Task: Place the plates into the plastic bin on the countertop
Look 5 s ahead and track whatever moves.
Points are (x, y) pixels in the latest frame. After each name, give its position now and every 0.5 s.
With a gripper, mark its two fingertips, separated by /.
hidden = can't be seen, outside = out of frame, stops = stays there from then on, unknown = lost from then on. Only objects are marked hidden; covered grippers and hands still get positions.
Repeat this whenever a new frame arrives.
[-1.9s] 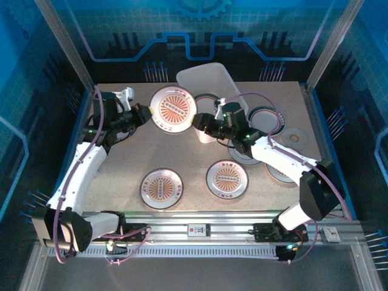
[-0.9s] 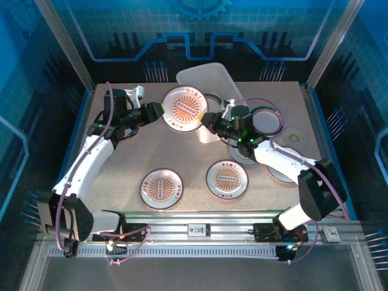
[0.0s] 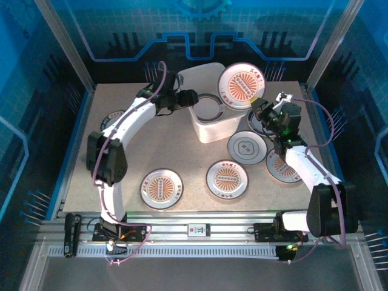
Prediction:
white plate with orange sunburst: (242, 86) (244, 82) (236, 82) (229, 81) (219, 80) (203, 81) (188, 97) (186, 106) (189, 111) (188, 112) (188, 113)
translucent white plastic bin: (212, 102) (212, 102) (203, 110) (195, 118) (189, 124) stops
white plate with green and red rim: (207, 107) (207, 107) (200, 115) (193, 122) (188, 128) stops
robot's left gripper: (183, 104)/(195, 100) (186, 107)/(195, 105) (182, 107)/(185, 106) (168, 121)/(171, 120) (164, 128)/(168, 126) (161, 126)/(172, 121) (140, 115)/(153, 109) (139, 124)/(151, 118) (144, 134)/(155, 128) (151, 138)/(160, 133) (158, 142)/(167, 138)
robot's right gripper: (252, 100)/(252, 101) (254, 96)/(254, 96) (249, 94)/(249, 95) (243, 93)/(243, 94) (233, 90)/(233, 90) (217, 90)/(217, 91) (198, 107)/(199, 108) (196, 115)/(197, 116) (196, 120)/(197, 121) stops

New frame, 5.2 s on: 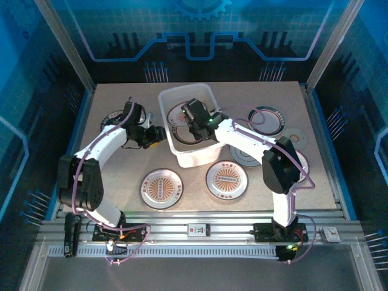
white plate with orange sunburst: (187, 114) (191, 122) (191, 125) (191, 126) (191, 128) (191, 129) stops
robot's left gripper: (158, 143)/(167, 138) (155, 141)/(165, 137) (152, 140)/(162, 136) (149, 141)/(160, 137) (147, 143)/(158, 138) (141, 149)/(152, 143) (139, 170)/(150, 164) (134, 184)/(146, 178) (139, 184)/(149, 179) (142, 182)/(149, 179) (142, 183)/(150, 179)
robot's right gripper: (194, 123)/(194, 124) (196, 130)/(196, 131) (195, 130)/(195, 132) (194, 129)/(198, 139) (192, 124)/(201, 142) (188, 116)/(202, 131) (187, 122)/(202, 130) (188, 126)/(202, 131) (188, 126)/(201, 131) (190, 127)/(203, 132) (190, 129)/(205, 134)

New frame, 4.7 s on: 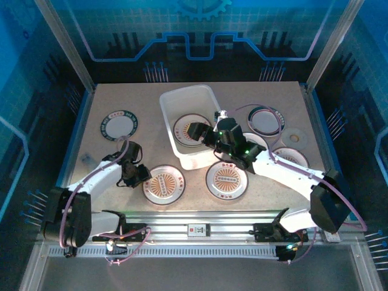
white plate with orange sunburst: (164, 185) (164, 185) (167, 183) (168, 179) (160, 167) (148, 149) (143, 123) (157, 101) (172, 97) (177, 99) (184, 99)
robot's left gripper: (142, 182)/(148, 178) (143, 185)/(153, 181) (146, 185)/(151, 183) (147, 180)/(149, 179) (144, 168)/(144, 168) (130, 150)/(130, 150) (121, 125)/(121, 125) (136, 101)/(137, 101) (149, 99)/(149, 99) (155, 101)/(155, 101) (153, 104)/(161, 101)
robot's right gripper: (190, 128)/(203, 133) (192, 128)/(207, 134) (193, 130)/(209, 135) (194, 130)/(209, 135) (195, 130)/(210, 135) (192, 125)/(207, 131) (190, 120)/(203, 125) (185, 115)/(193, 118) (187, 110)/(192, 114) (193, 111)/(193, 112) (194, 114)/(195, 114)

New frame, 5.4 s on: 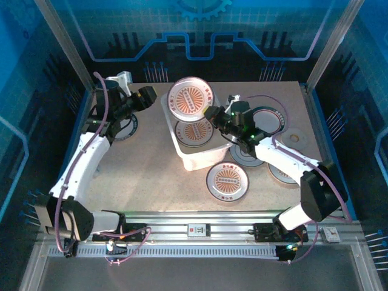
white plate with orange sunburst: (190, 99) (195, 106) (194, 118) (194, 119) (193, 119) (193, 122) (194, 125) (194, 128) stops
robot's left gripper: (141, 95)/(154, 91) (140, 101)/(152, 96) (140, 103)/(152, 97) (133, 104)/(145, 99) (131, 107)/(143, 101) (132, 109)/(144, 103) (132, 110)/(144, 104) (132, 111)/(144, 104) (132, 112)/(144, 105) (129, 115)/(142, 108) (112, 129)/(122, 117)
robot's right gripper: (205, 111)/(205, 111) (209, 116)/(209, 116) (205, 125)/(206, 126) (202, 128)/(202, 128) (201, 127)/(202, 127) (200, 133)/(200, 134) (200, 134)/(200, 135) (197, 129)/(203, 140) (193, 128)/(205, 145) (192, 125)/(207, 139) (185, 115)/(204, 122)

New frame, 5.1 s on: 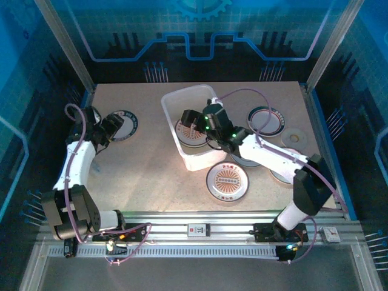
white plate with lettered green rim: (119, 126) (119, 126) (119, 126) (119, 126) (119, 125) (121, 123) (123, 119) (129, 110) (144, 95) (160, 91) (170, 93)
robot's left gripper: (112, 134)/(121, 121) (111, 142)/(117, 129) (112, 140)/(117, 128) (112, 143)/(117, 131) (113, 142)/(117, 131) (114, 139)/(116, 135) (114, 131)/(115, 131) (113, 121)/(113, 120) (129, 106)/(129, 106) (145, 105)/(146, 105) (153, 106)/(153, 106)
robot's right gripper: (186, 115)/(205, 121) (201, 116)/(222, 119) (204, 118)/(225, 123) (199, 119)/(219, 124) (201, 119)/(217, 124) (202, 120)/(216, 124) (202, 122)/(216, 125) (205, 124)/(217, 127) (193, 116)/(205, 118) (186, 111)/(194, 114) (190, 109)/(197, 112)

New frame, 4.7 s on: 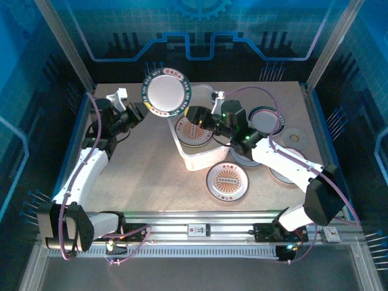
white plate with lettered green rim: (166, 92) (173, 93) (176, 95) (179, 97) (187, 100) (195, 109) (198, 117) (196, 120) (198, 121) (198, 122) (194, 123)
robot's left gripper: (149, 106)/(149, 105) (156, 106)/(156, 106) (160, 108)/(161, 108) (160, 109)/(161, 108) (160, 108)/(166, 105) (156, 102)/(166, 100) (152, 105)/(163, 101) (150, 105)/(160, 102) (148, 106)/(158, 102) (146, 108)/(156, 104) (144, 108)/(154, 104)
robot's right gripper: (187, 110)/(195, 113) (191, 107)/(197, 111) (194, 108)/(197, 110) (195, 109)/(196, 110) (202, 112)/(202, 112) (214, 120)/(214, 120) (213, 126)/(213, 127) (207, 130)/(208, 131) (207, 127)/(208, 128) (204, 126)/(206, 128) (198, 131)/(199, 133)

